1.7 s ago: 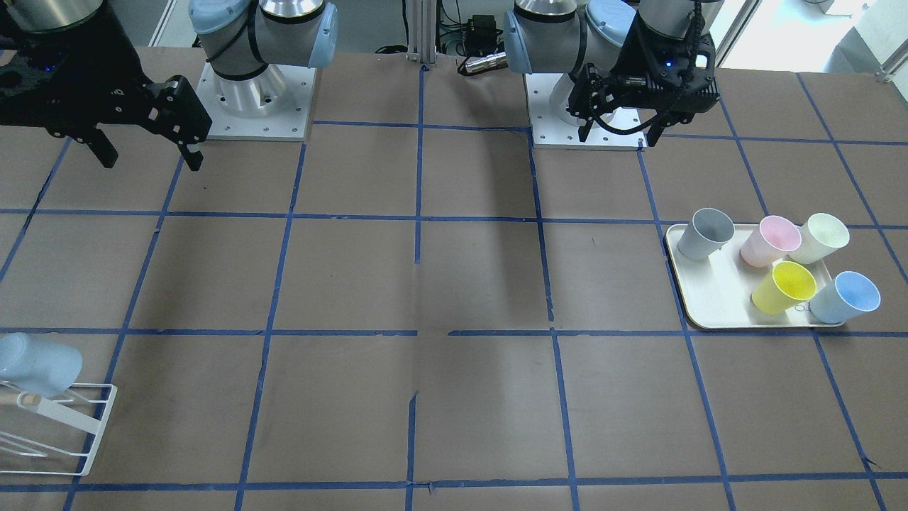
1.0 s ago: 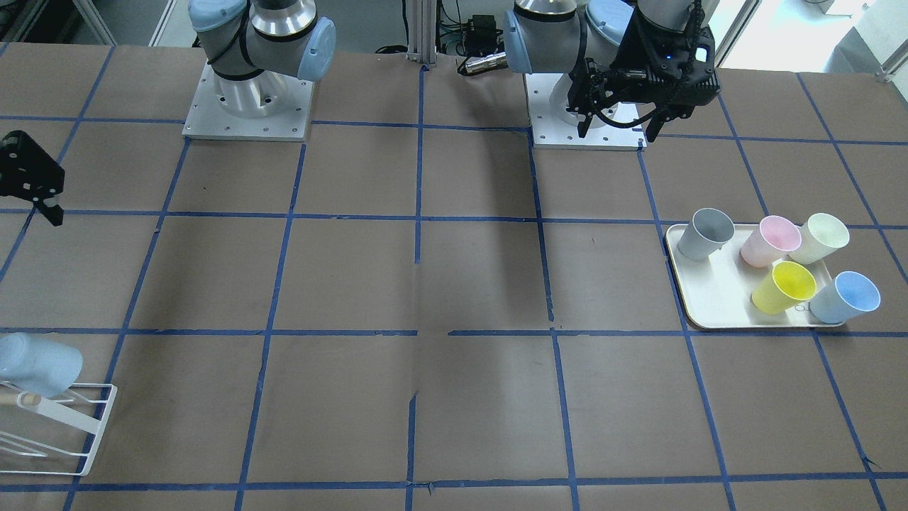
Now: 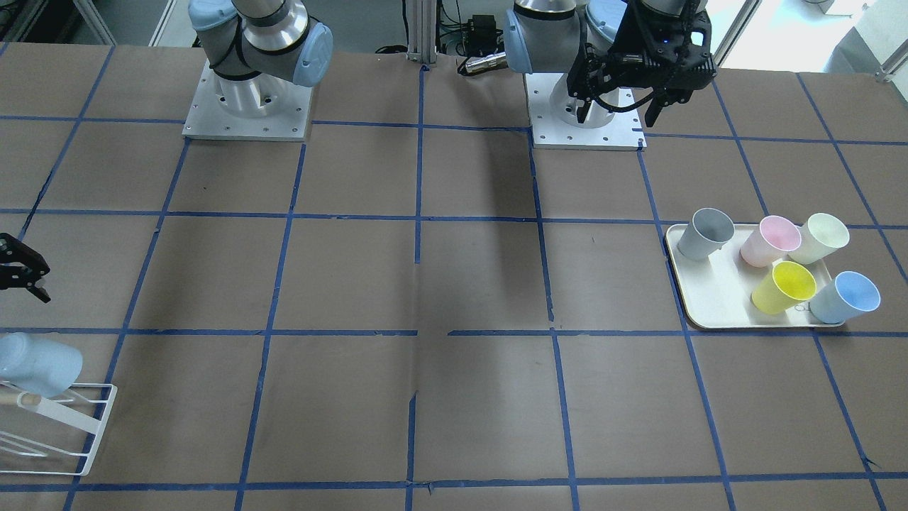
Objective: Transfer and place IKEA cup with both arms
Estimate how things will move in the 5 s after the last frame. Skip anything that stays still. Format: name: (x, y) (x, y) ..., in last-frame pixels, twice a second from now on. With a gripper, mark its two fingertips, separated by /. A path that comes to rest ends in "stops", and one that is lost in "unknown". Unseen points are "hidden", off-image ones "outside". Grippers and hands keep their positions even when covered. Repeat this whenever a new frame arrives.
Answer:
light blue cup: (38, 363) (38, 363) (38, 363) (38, 364) (37, 365) (35, 366) (25, 345) (14, 325) (59, 287) (155, 232) (240, 185)
robot's left gripper: (643, 128)/(582, 124) (640, 128)/(580, 122) (642, 132)/(581, 127) (643, 134)/(582, 129) (643, 137)/(583, 132) (642, 138)/(582, 134) (641, 139)/(581, 135) (641, 137)/(581, 133) (634, 138)/(576, 134) (643, 142)/(585, 139) (627, 149)/(570, 137)
robot's right gripper: (41, 304)/outside (31, 333)/outside (40, 351)/outside (46, 355)/outside (48, 357)/outside (46, 361)/outside (40, 360)/outside (18, 332)/outside (44, 267)/outside (165, 213)/(132, 243) (236, 176)/(221, 205)

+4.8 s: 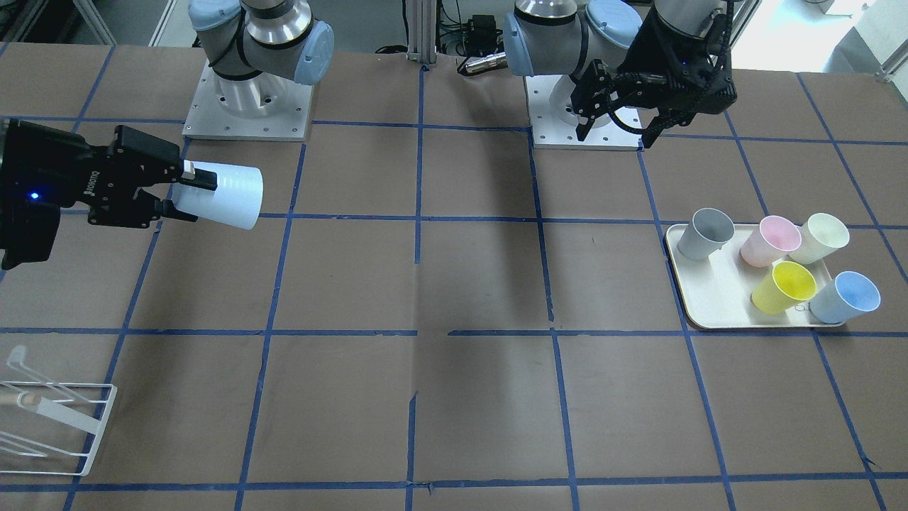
light blue cup: (221, 194) (282, 165) (343, 136) (400, 110) (444, 95) (471, 85) (484, 78) (486, 72) (537, 103) (599, 144) (661, 185)
robot's left gripper: (639, 147)/(581, 139) (583, 148)/(533, 124) (553, 128)/(530, 87) (529, 96)/(525, 35) (518, 68)/outside (505, 70)/outside (490, 55)/(491, 26) (490, 40)/(490, 37) (513, 62)/(513, 60) (584, 138)/(583, 137) (642, 184)/(640, 184)
robot's right gripper: (222, 185)/(202, 214) (268, 157)/(263, 185) (325, 125)/(325, 153) (400, 99)/(396, 130) (441, 85)/(434, 118) (466, 75)/(457, 109) (478, 71)/(467, 105) (477, 68)/(465, 107) (459, 76)/(444, 121) (414, 126)/(379, 162) (346, 173)/(293, 198)

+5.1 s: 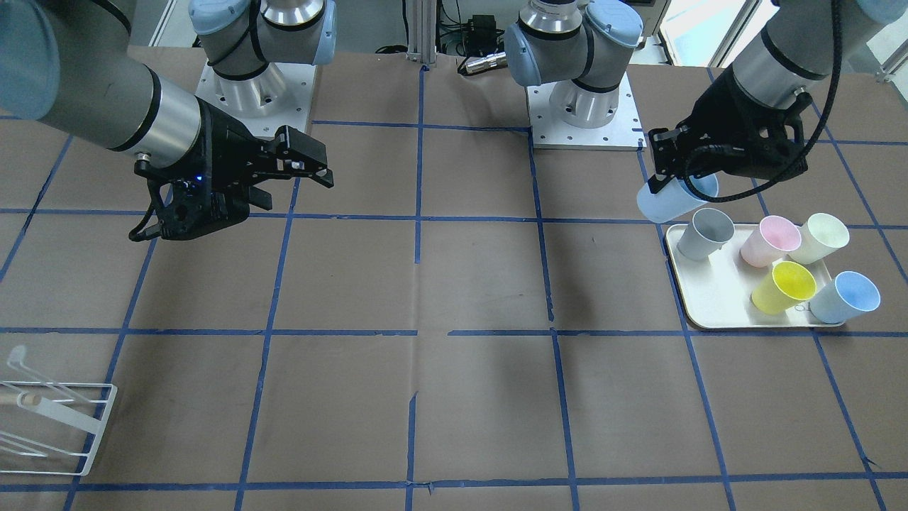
light blue cup: (677, 194) (696, 230) (715, 265) (724, 282) (721, 280) stops
robot's left gripper: (657, 193)/(655, 192) (716, 239)/(714, 238) (718, 280)/(716, 280) (708, 290)/(706, 289) (704, 285)/(702, 285) (703, 287)/(701, 287) (724, 276)/(686, 270) (738, 230)/(685, 224) (666, 183)/(602, 175) (635, 157)/(571, 147) (665, 144)/(600, 138)
robot's right gripper: (332, 184)/(276, 205) (314, 221)/(250, 224) (288, 255)/(216, 251) (266, 269)/(187, 264) (270, 233)/(194, 229) (263, 215)/(188, 207) (264, 207)/(190, 200) stops

